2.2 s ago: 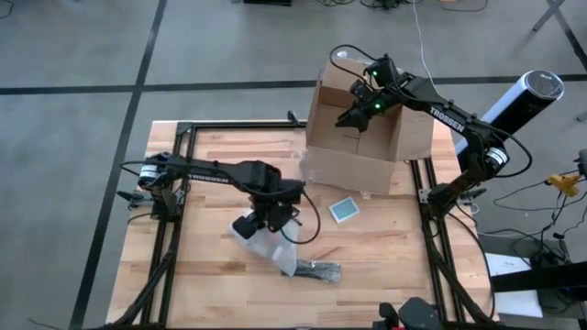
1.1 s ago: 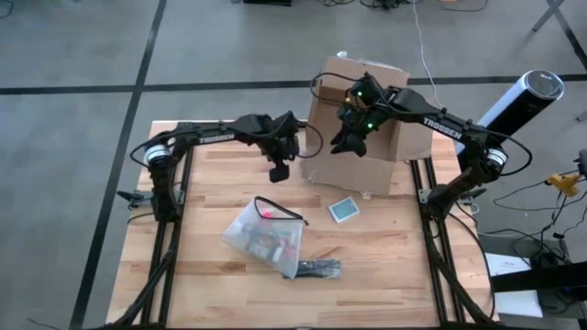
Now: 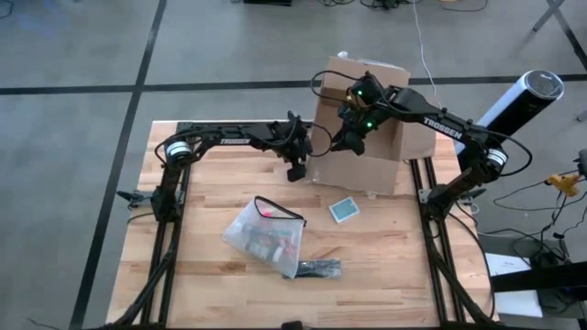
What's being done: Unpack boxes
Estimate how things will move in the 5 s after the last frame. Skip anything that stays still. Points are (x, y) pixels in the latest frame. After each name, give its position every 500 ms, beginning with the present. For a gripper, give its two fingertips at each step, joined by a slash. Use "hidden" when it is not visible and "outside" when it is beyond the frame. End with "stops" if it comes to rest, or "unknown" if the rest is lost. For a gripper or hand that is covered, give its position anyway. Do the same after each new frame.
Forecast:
translucent zipper pouch: (267, 237) (267, 237) (267, 237) (267, 237) (267, 237) (267, 237) (265, 239) (265, 245) (266, 251) stops
robot's left gripper: (305, 158)/(307, 172) (302, 171)/(303, 185) (318, 170)/(320, 185) (314, 186)/(318, 200) (307, 191)/(310, 206) (281, 199)/(279, 213) (271, 224)/(268, 236) (268, 235)/(263, 250) (286, 210)/(282, 228) (326, 197)/(329, 216) (337, 202)/(343, 219)
robot's right gripper: (331, 150)/(331, 143) (331, 150)/(331, 143) (330, 150)/(331, 143) (330, 150)/(331, 143) (330, 149)/(330, 142) (330, 149)/(330, 141) (330, 149)/(329, 141) (329, 149)/(329, 141) (332, 148)/(332, 140) (343, 137)/(343, 129) (344, 137)/(344, 130)

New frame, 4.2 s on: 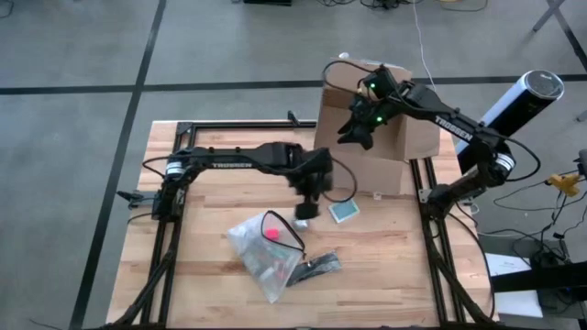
blue and white card box: (344, 210) (344, 210) (345, 210) (347, 209) (352, 207) (342, 212) (300, 207) (283, 216) (268, 228) stops
robot's left gripper: (319, 195)/(317, 215) (332, 199)/(336, 218) (338, 202)/(344, 221) (334, 202)/(339, 222) (338, 205)/(342, 219) (328, 207)/(330, 222) (292, 190)/(285, 205) (276, 198)/(265, 210) (262, 219)/(247, 228) (270, 228)/(249, 240) (271, 212)/(256, 228)

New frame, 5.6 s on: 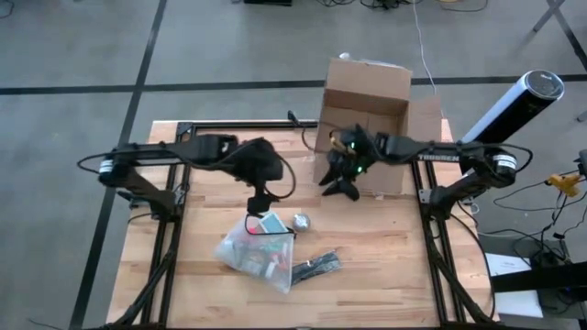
blue and white card box: (273, 225) (273, 225) (273, 225) (273, 225) (273, 225) (272, 226) (271, 228) (276, 229) (279, 232) (283, 238) (284, 238)
small silver ball: (300, 222) (300, 222) (300, 222) (302, 222) (298, 220) (287, 220) (278, 223) (275, 223) (274, 232) (271, 242) hidden
robot's left gripper: (281, 177)/(280, 201) (267, 186)/(272, 204) (264, 186)/(270, 203) (262, 186)/(268, 203) (262, 186)/(268, 202) (257, 189)/(263, 206) (242, 204)/(249, 221) (228, 234)/(237, 249) (231, 252)/(241, 269) (234, 253)/(245, 270) (235, 251)/(246, 268)
robot's right gripper: (322, 195)/(320, 186) (316, 222)/(313, 214) (301, 230)/(297, 216) (304, 233)/(301, 215) (300, 230)/(298, 216) (284, 226)/(280, 212) (281, 238)/(274, 224) (276, 231)/(271, 217) (279, 246)/(273, 233) (278, 260)/(267, 243) (277, 247)/(269, 230)

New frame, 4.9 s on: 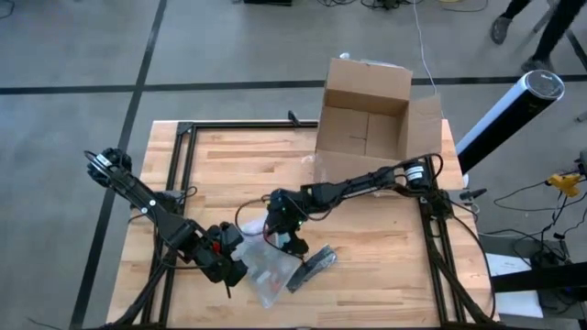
black plastic-wrapped packet: (311, 269) (311, 269) (311, 269) (311, 269) (311, 269) (311, 270) (310, 266) (322, 258) (324, 231) (305, 210) (289, 218)
robot's left gripper: (235, 251)/(246, 268) (234, 249)/(245, 267) (233, 249)/(244, 266) (233, 249)/(244, 266) (231, 251)/(243, 268) (229, 255)/(239, 273) (227, 257)/(236, 275) (224, 253)/(234, 272) stops
robot's right gripper: (277, 254)/(268, 237) (303, 234)/(297, 220) (318, 244)/(312, 232) (332, 240)/(327, 229) (331, 257)/(324, 246) (332, 268)/(320, 251) (322, 267)/(314, 251) (339, 253)/(337, 250) (343, 224)/(342, 220) (318, 206)/(317, 203) (297, 216)/(296, 213)

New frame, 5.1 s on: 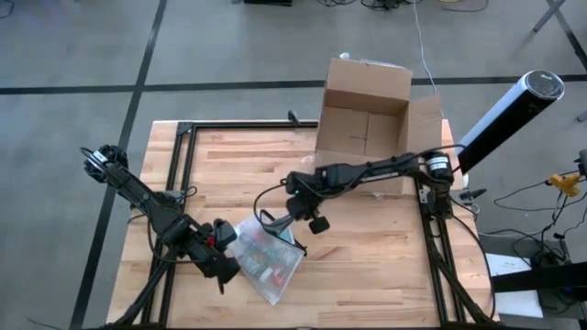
blue and white card box: (283, 234) (282, 236) (276, 233) (272, 231) stops
black plastic-wrapped packet: (287, 220) (280, 228) (276, 232) (275, 234) (279, 234) stops
robot's left gripper: (226, 251)/(237, 268) (232, 243)/(244, 260) (234, 241)/(247, 257) (234, 241)/(247, 257) (235, 241)/(246, 257) (233, 244)/(244, 260) (223, 250)/(235, 266) (218, 228)/(230, 245) (213, 214)/(224, 231) (212, 225)/(222, 242) (208, 236)/(215, 255)
robot's right gripper: (296, 219)/(295, 216) (285, 231)/(283, 228) (276, 236)/(275, 234) (276, 244)/(269, 233) (279, 229)/(274, 218) (302, 209)/(302, 209) (306, 217)/(306, 217) (299, 192)/(299, 192) (315, 209)/(315, 209) (307, 217)/(307, 217) (305, 220)/(305, 220)

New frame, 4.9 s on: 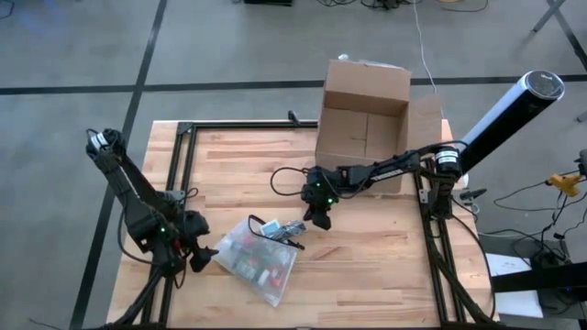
robot's left gripper: (209, 234)/(217, 252) (208, 243)/(215, 261) (208, 243)/(215, 261) (208, 243)/(215, 261) (210, 247)/(217, 265) (210, 252)/(217, 269) (209, 255)/(216, 273) (214, 271)/(221, 289) (229, 260)/(238, 277) (229, 261)/(238, 277) (232, 256)/(242, 272)
robot's right gripper: (304, 220)/(304, 220) (304, 225)/(304, 225) (300, 227)/(300, 227) (303, 220)/(303, 220) (297, 227)/(297, 227) (285, 235)/(285, 235) (287, 225)/(287, 225) (287, 227)/(287, 227) (279, 227)/(279, 227) (293, 221)/(293, 221) (290, 237)/(290, 237)

